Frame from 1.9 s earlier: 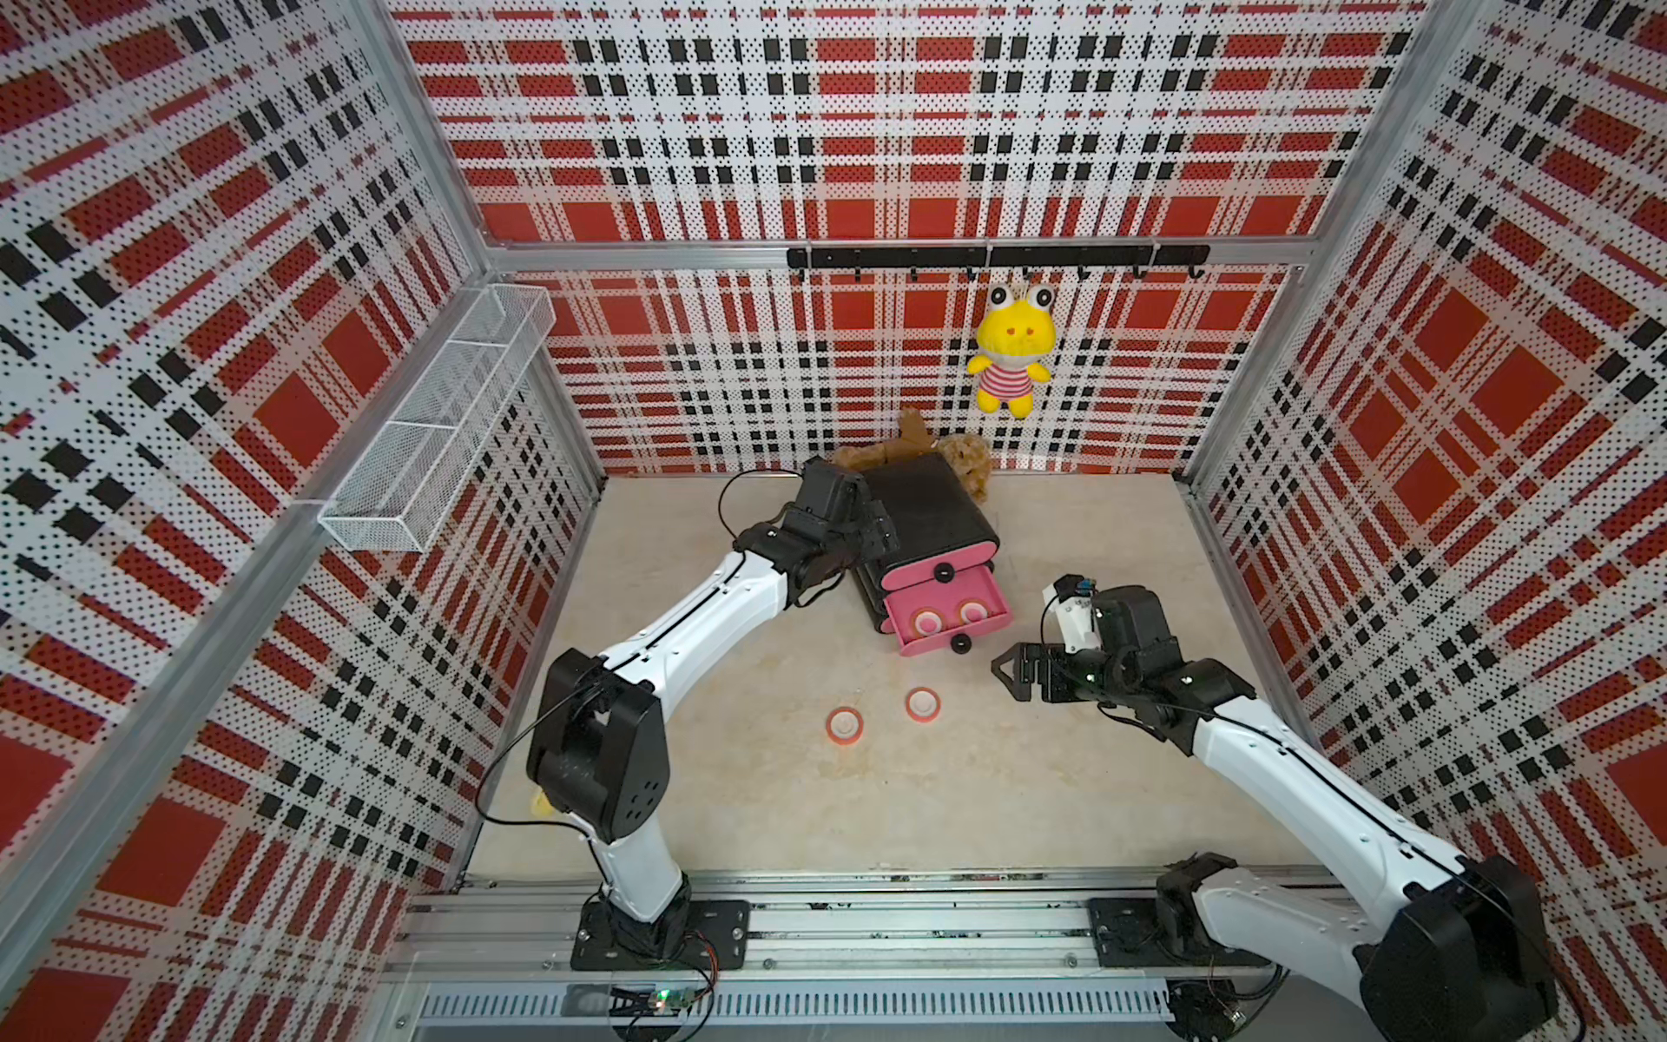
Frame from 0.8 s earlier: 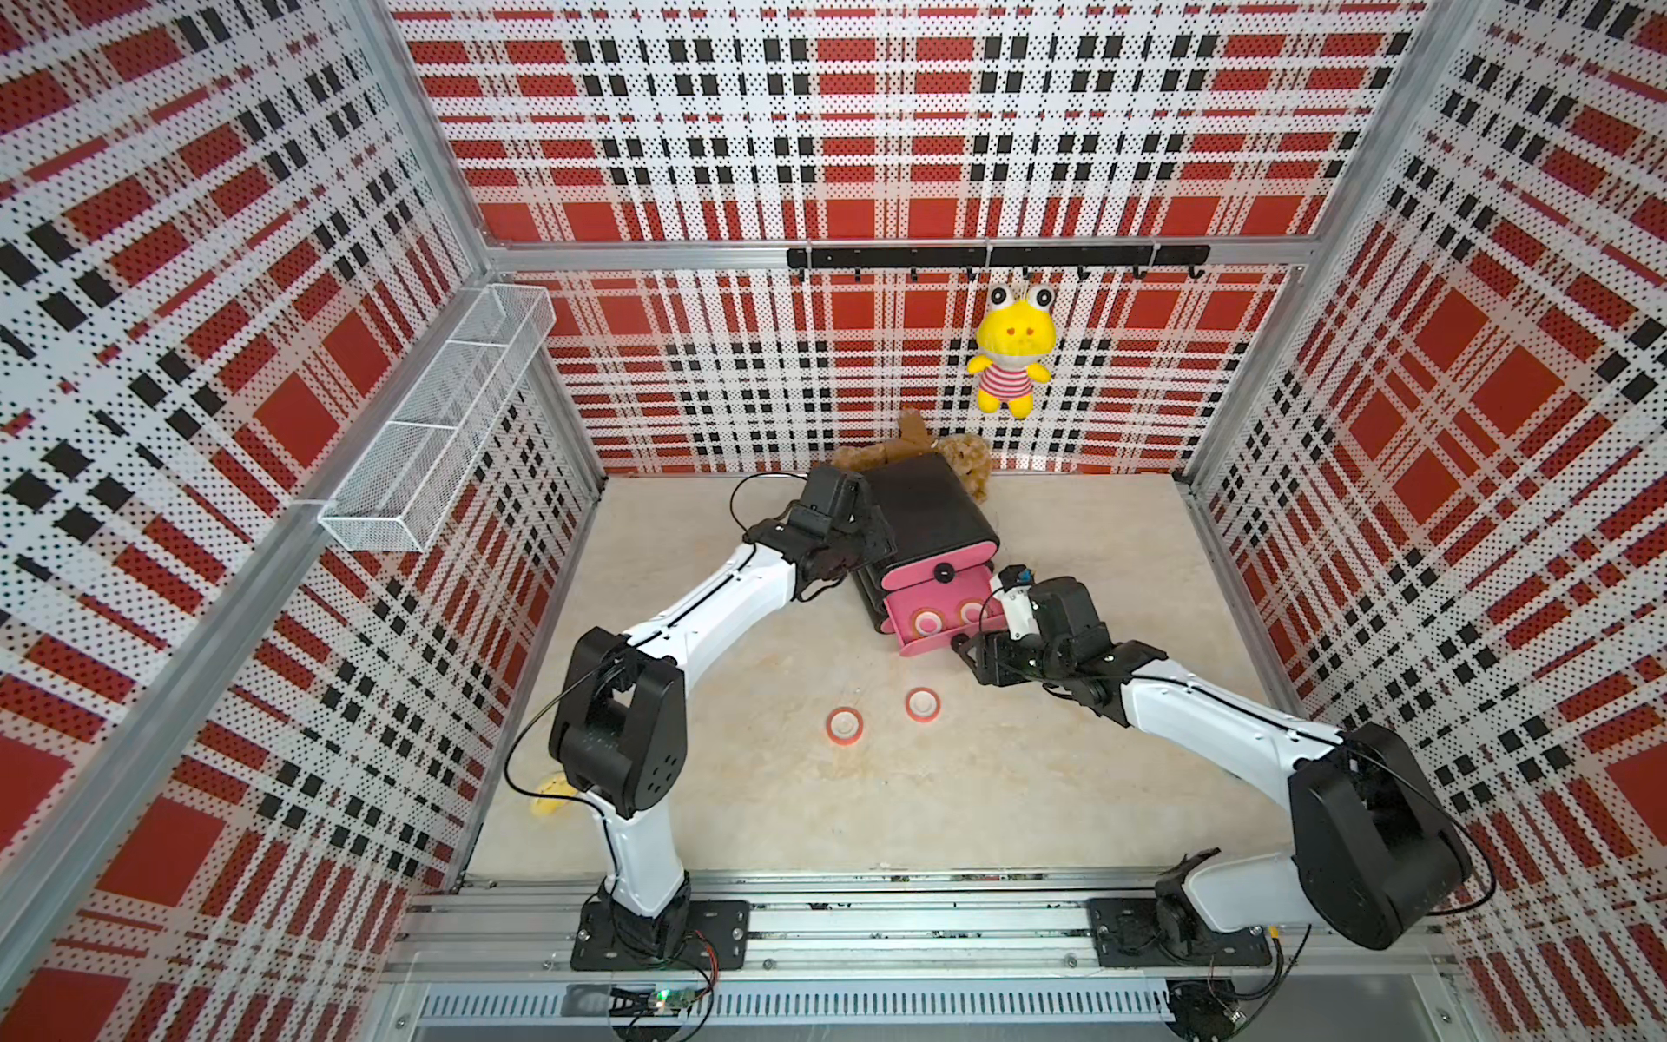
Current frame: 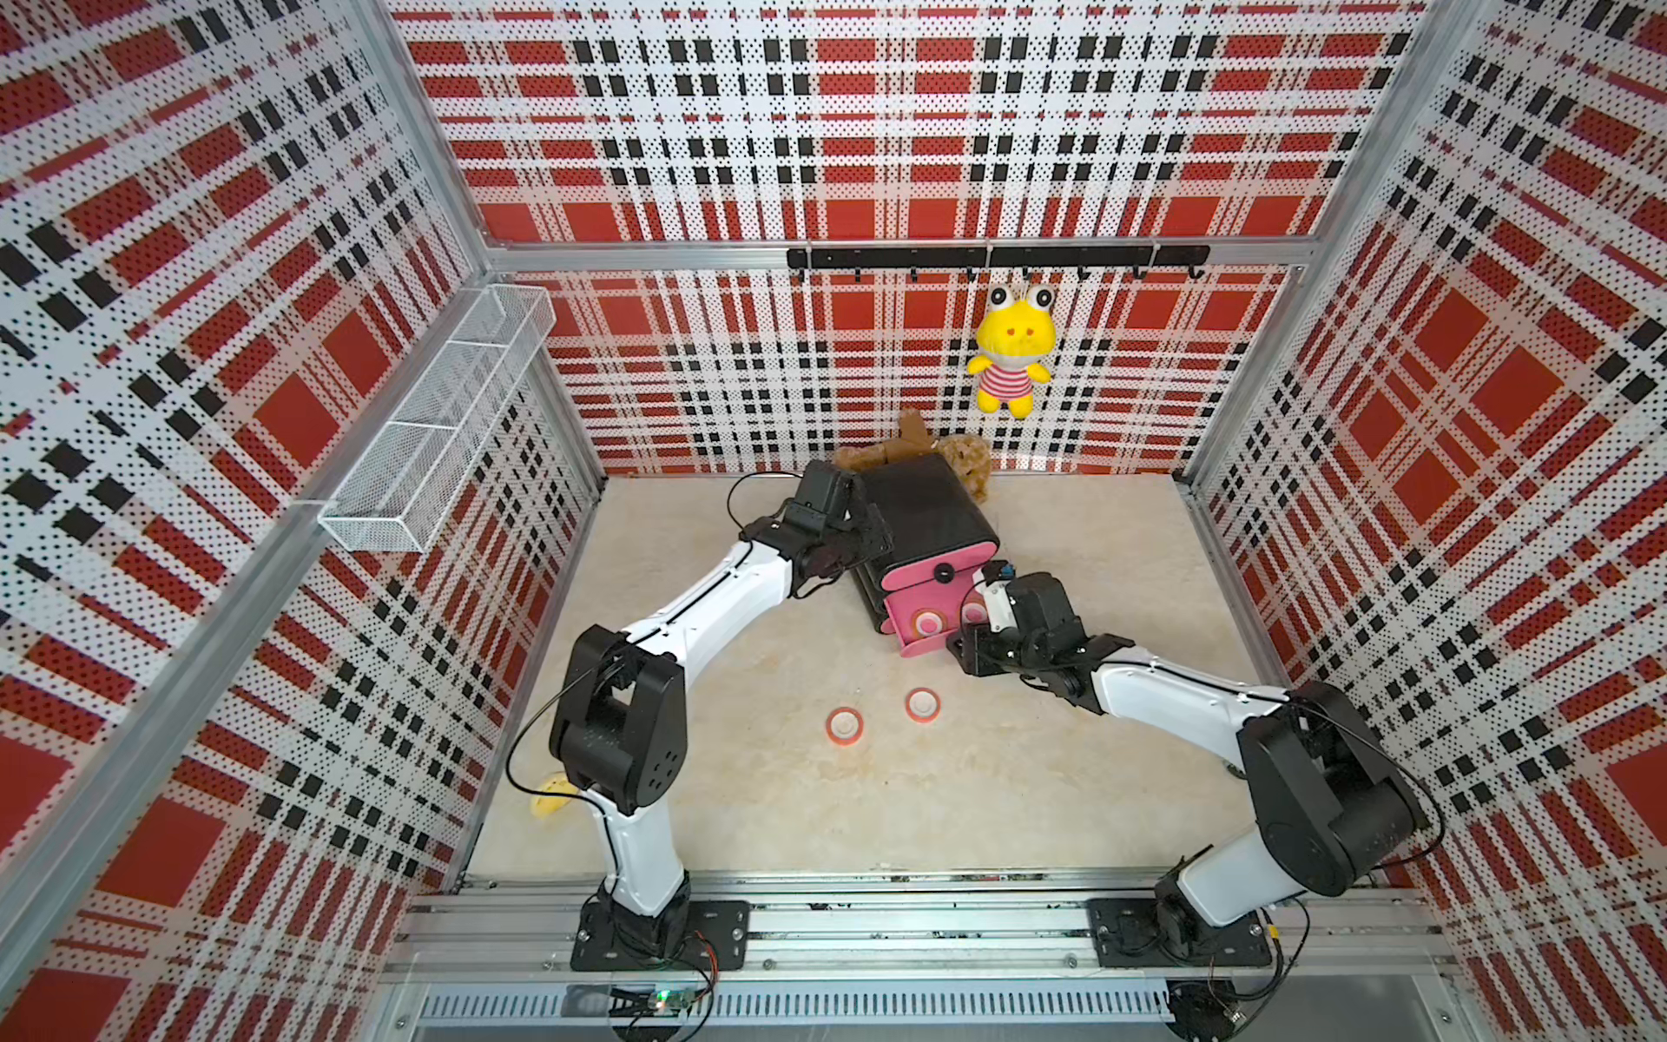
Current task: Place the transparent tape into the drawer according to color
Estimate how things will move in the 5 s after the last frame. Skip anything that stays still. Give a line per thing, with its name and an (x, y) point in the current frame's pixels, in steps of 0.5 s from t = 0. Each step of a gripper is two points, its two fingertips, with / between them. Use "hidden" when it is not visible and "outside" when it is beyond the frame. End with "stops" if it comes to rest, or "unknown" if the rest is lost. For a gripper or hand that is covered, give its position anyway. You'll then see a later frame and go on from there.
robot's right gripper: (946, 644)/(970, 641) (948, 642)/(966, 640) (947, 631)/(965, 630) (945, 629)/(965, 628) (938, 610)/(958, 608) (945, 610)/(970, 607) (949, 624)/(971, 621) (944, 627)/(963, 625) (935, 604)/(951, 602) (929, 600)/(951, 598) (947, 625)/(984, 617)

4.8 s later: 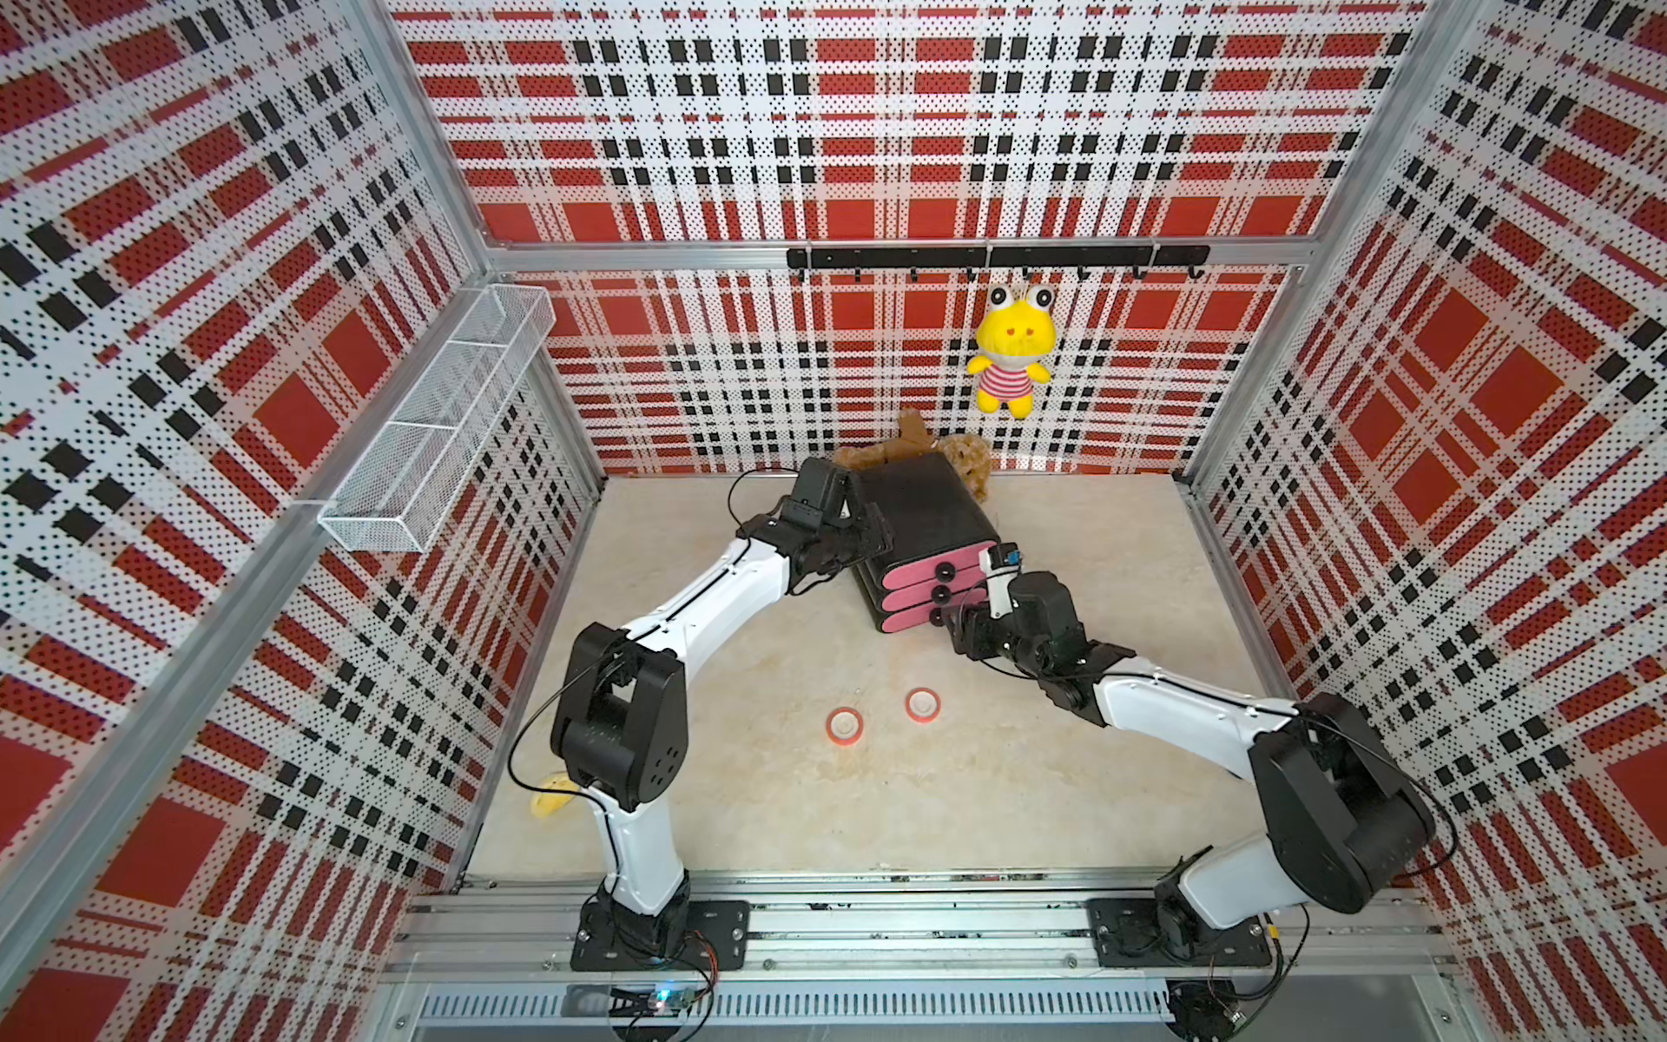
robot's right gripper: (942, 613)/(979, 608) (943, 646)/(978, 638) (933, 625)/(971, 621) (933, 624)/(971, 622) (928, 619)/(961, 616) (930, 619)/(952, 616) (933, 620)/(951, 618) (942, 635)/(960, 632) (953, 656)/(971, 653) (955, 666)/(979, 664) (958, 650)/(1005, 647)

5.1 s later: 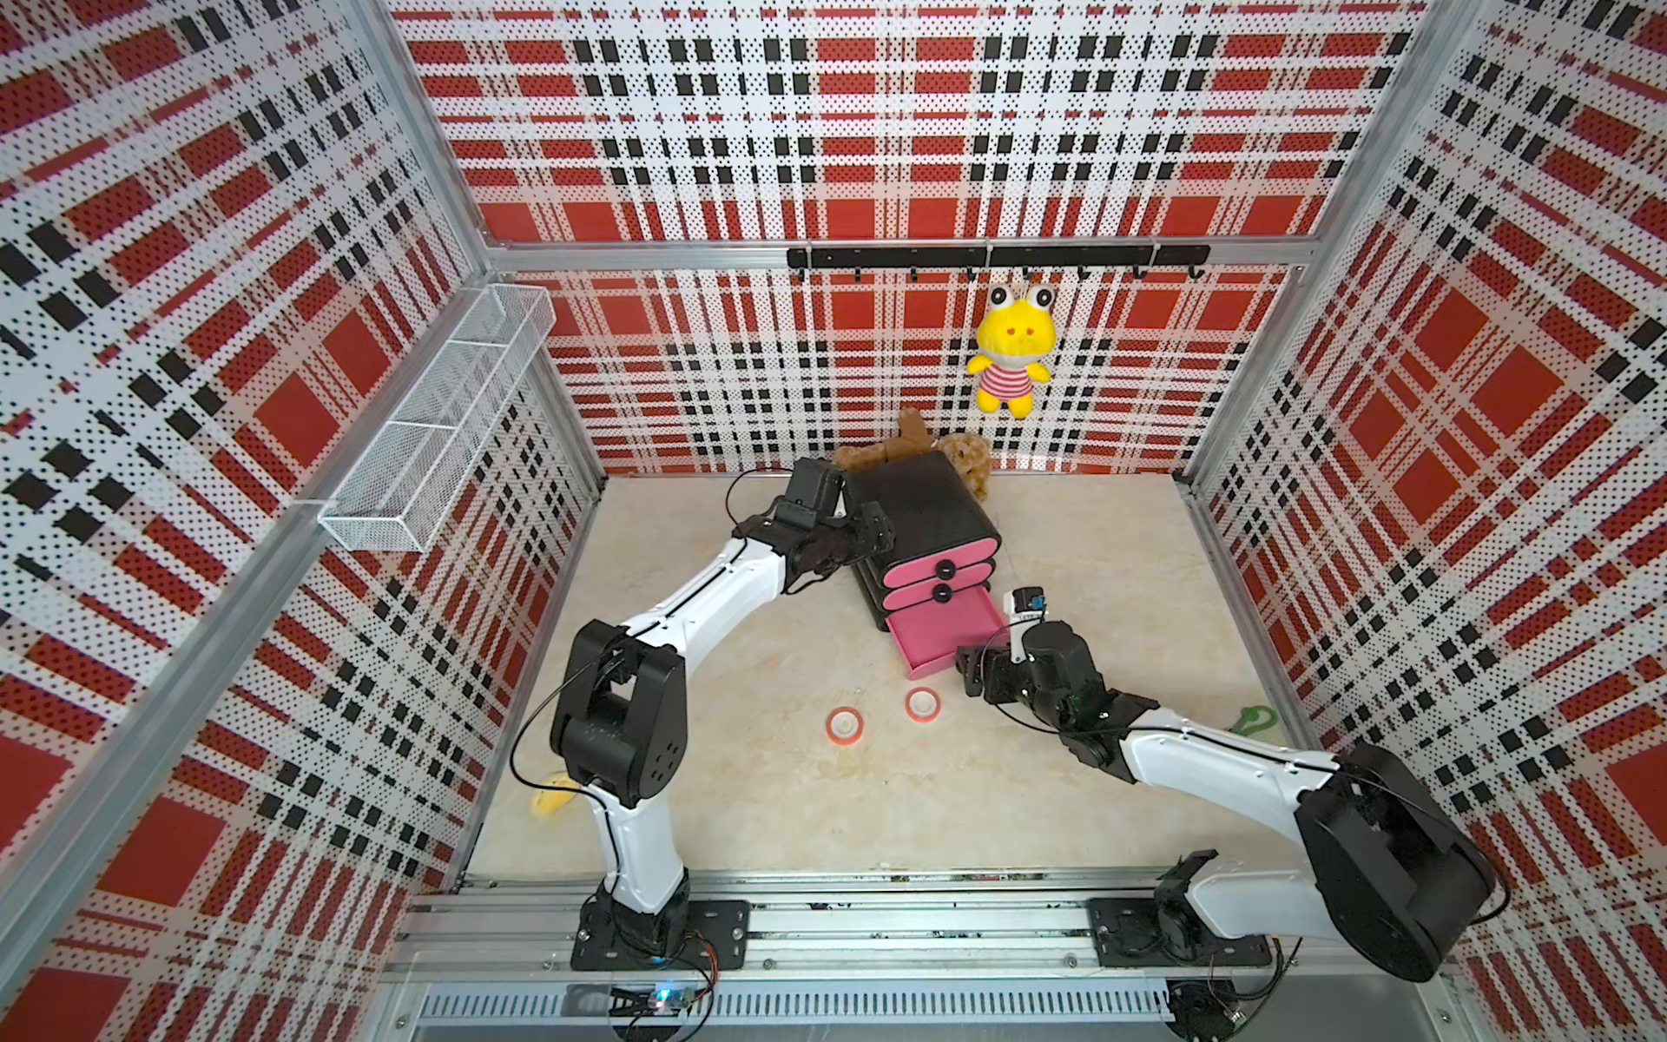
robot's left gripper: (854, 548)/(896, 530) (843, 548)/(895, 527) (803, 596)/(861, 573) (770, 623)/(824, 595) (753, 627)/(802, 597) (749, 628)/(797, 597) stops
robot's right gripper: (958, 652)/(1007, 649) (946, 668)/(997, 659) (922, 708)/(975, 687) (906, 719)/(959, 693) (898, 719)/(946, 694) (894, 725)/(942, 701) (886, 730)/(932, 706) (886, 722)/(928, 700) stops

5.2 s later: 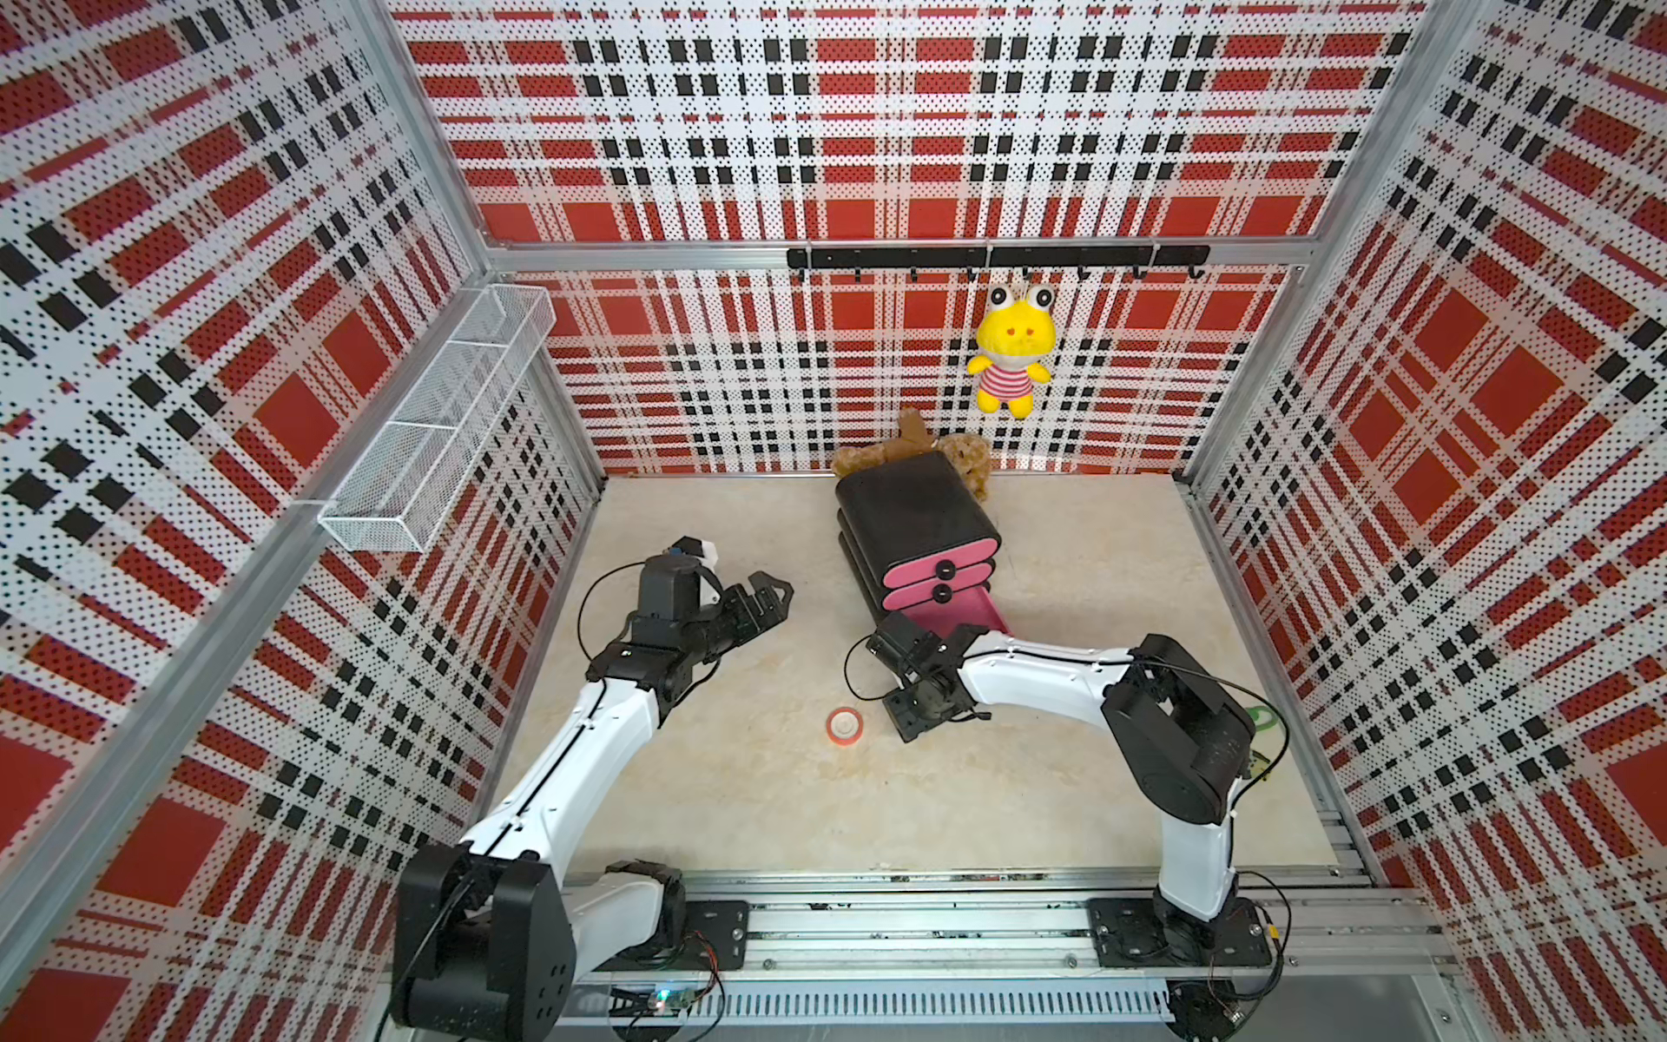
robot's left gripper: (741, 619)/(789, 589) (742, 619)/(790, 589) (742, 619)/(790, 589) (743, 617)/(791, 587) (744, 619)/(792, 589) (748, 617)/(797, 588) (778, 635)/(838, 619) (817, 675)/(880, 678) (821, 703)/(876, 717) stops
robot's right gripper: (899, 724)/(930, 707) (905, 718)/(937, 702) (913, 700)/(946, 684) (927, 638)/(961, 626) (933, 627)/(966, 617) (925, 627)/(969, 613) (943, 644)/(1001, 628) (982, 672)/(1041, 663) (987, 686)/(1043, 678) stops

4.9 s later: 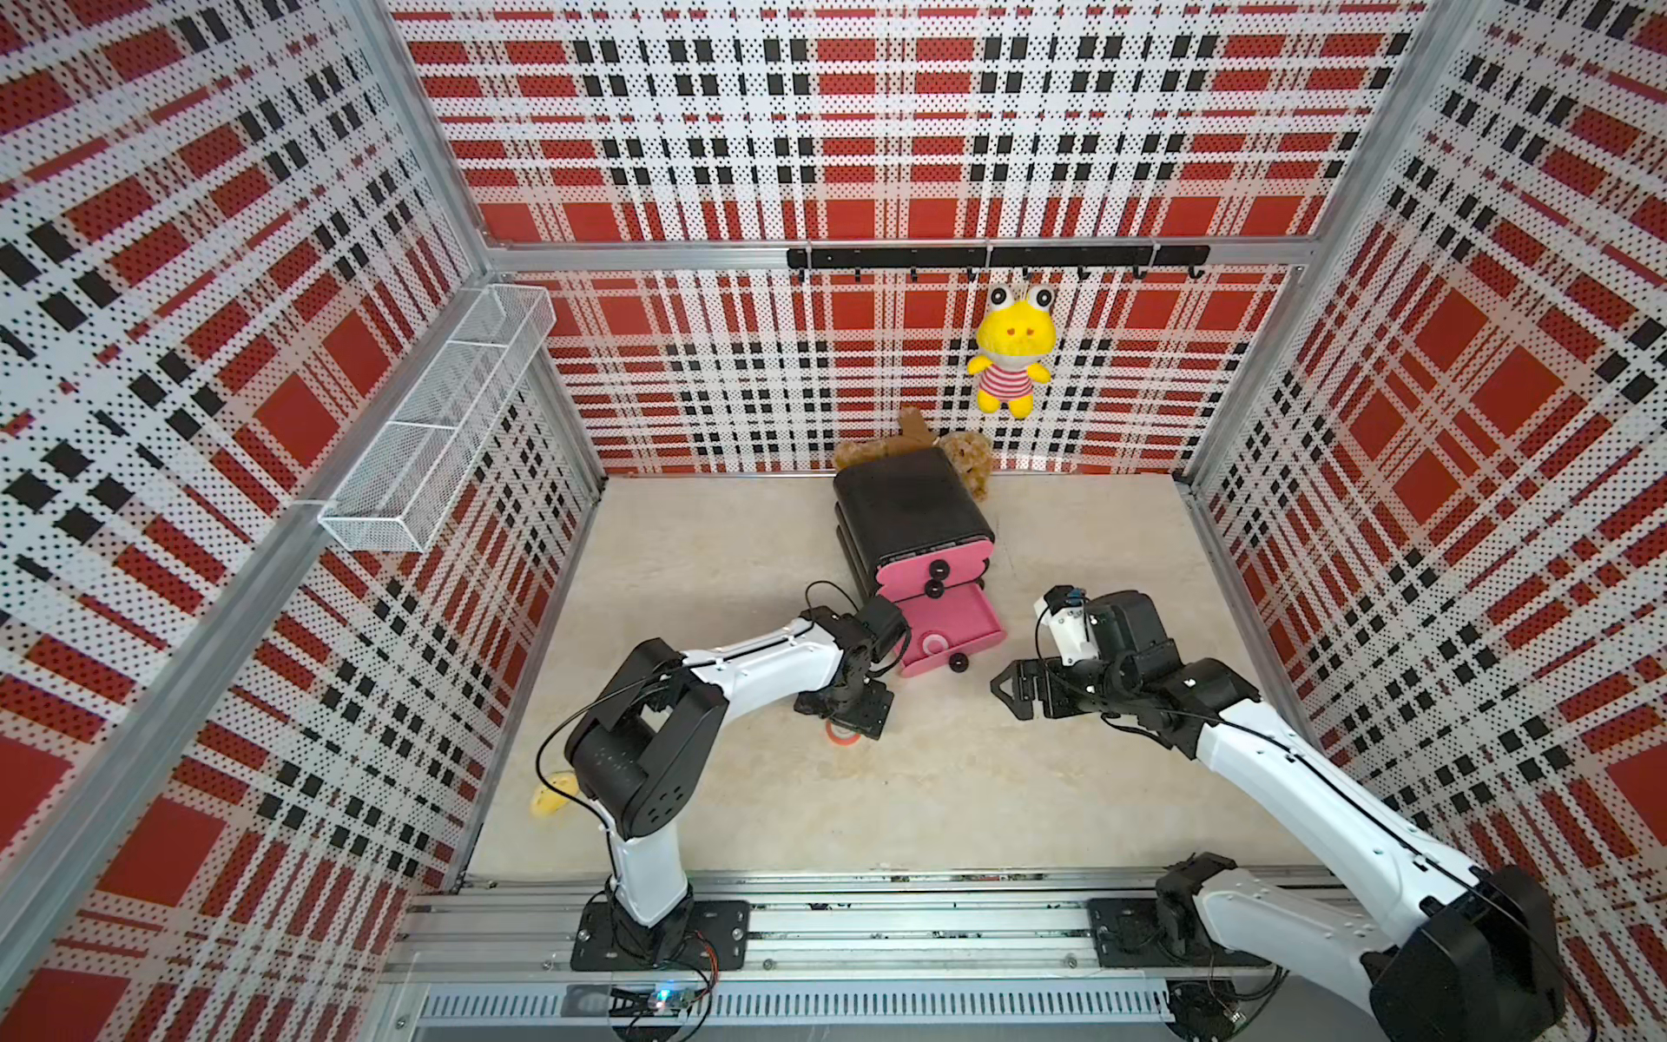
red tape ring: (844, 724) (844, 724) (846, 718) (852, 702) (859, 687) hidden hidden hidden (917, 641) stops
robot's left gripper: (819, 710)/(870, 727) (819, 720)/(866, 737) (827, 724)/(863, 736) (828, 723)/(864, 735) (837, 701)/(873, 713) (860, 651)/(897, 661) (892, 632)/(930, 640) (912, 621)/(949, 629) (903, 616)/(951, 628) (908, 617)/(963, 631) (898, 568)/(967, 574)

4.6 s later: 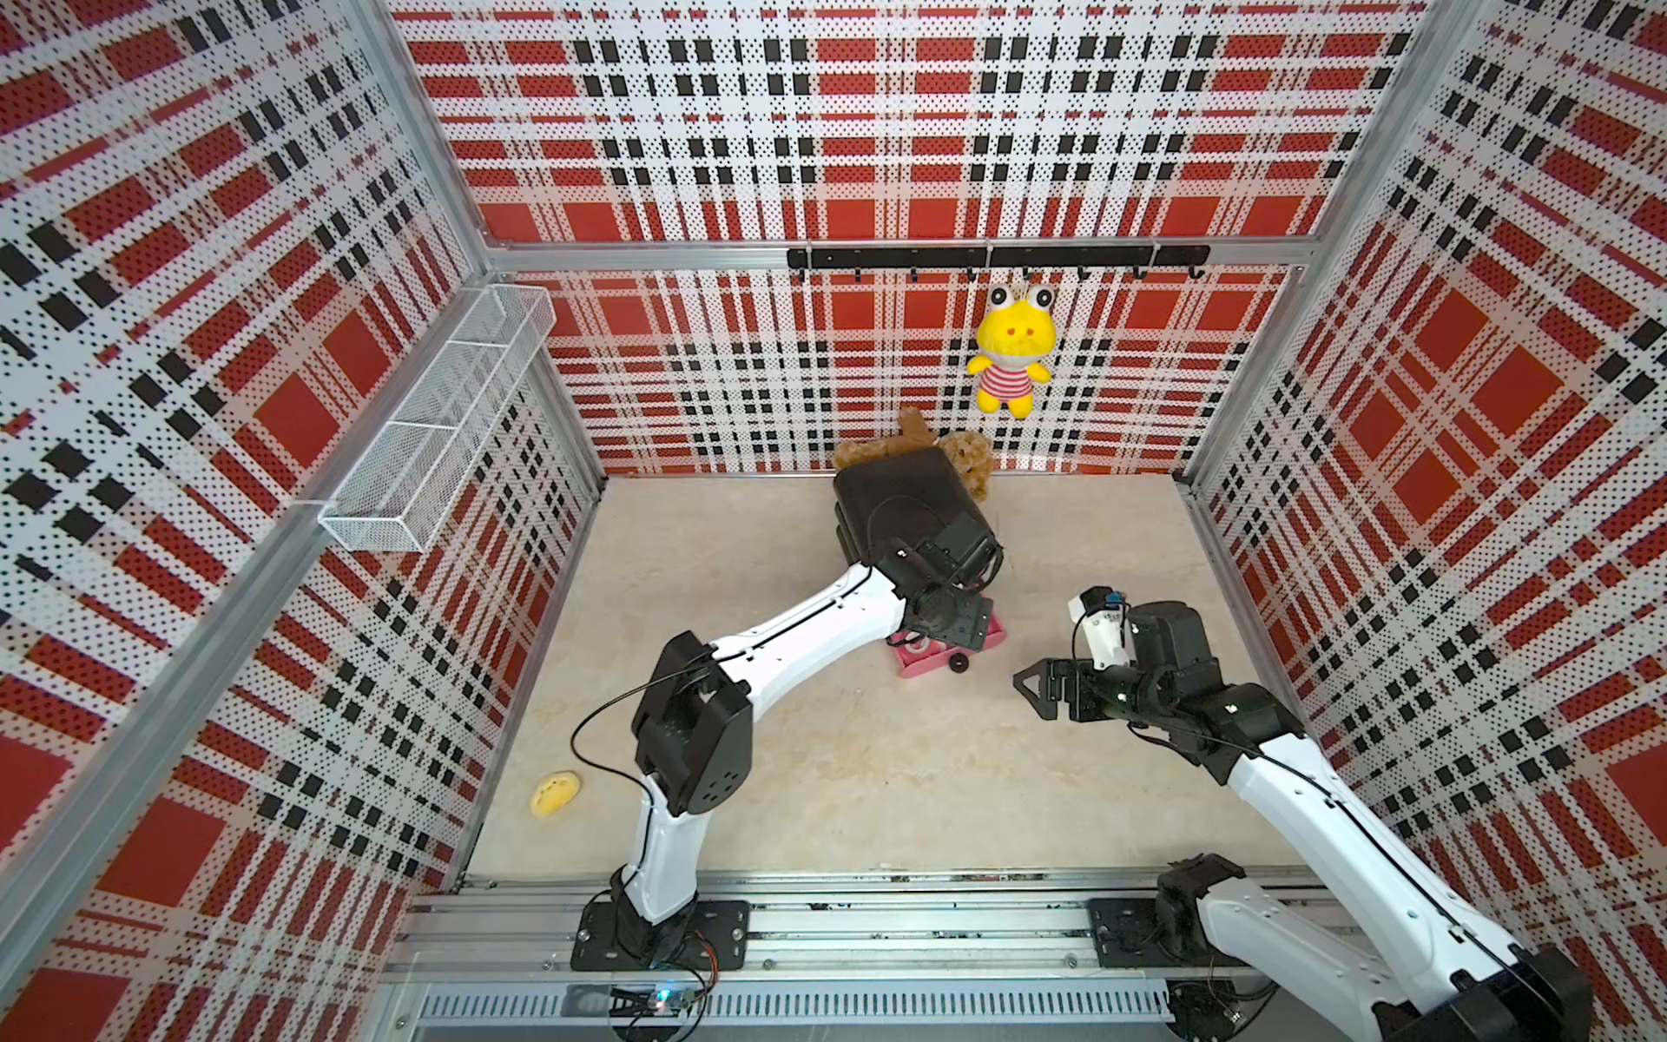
robot's left gripper: (917, 614)/(975, 628) (862, 551)/(932, 548) (827, 555)/(885, 538) (846, 547)/(892, 532) stops
robot's right gripper: (1016, 680)/(1071, 677) (1009, 681)/(1063, 681) (988, 685)/(1041, 681) (975, 678)/(1031, 672) (966, 671)/(1013, 665) (952, 669)/(985, 662) (952, 671)/(978, 666) (946, 664)/(967, 661) (945, 660)/(965, 657) (943, 656)/(962, 653) (927, 632)/(950, 628)

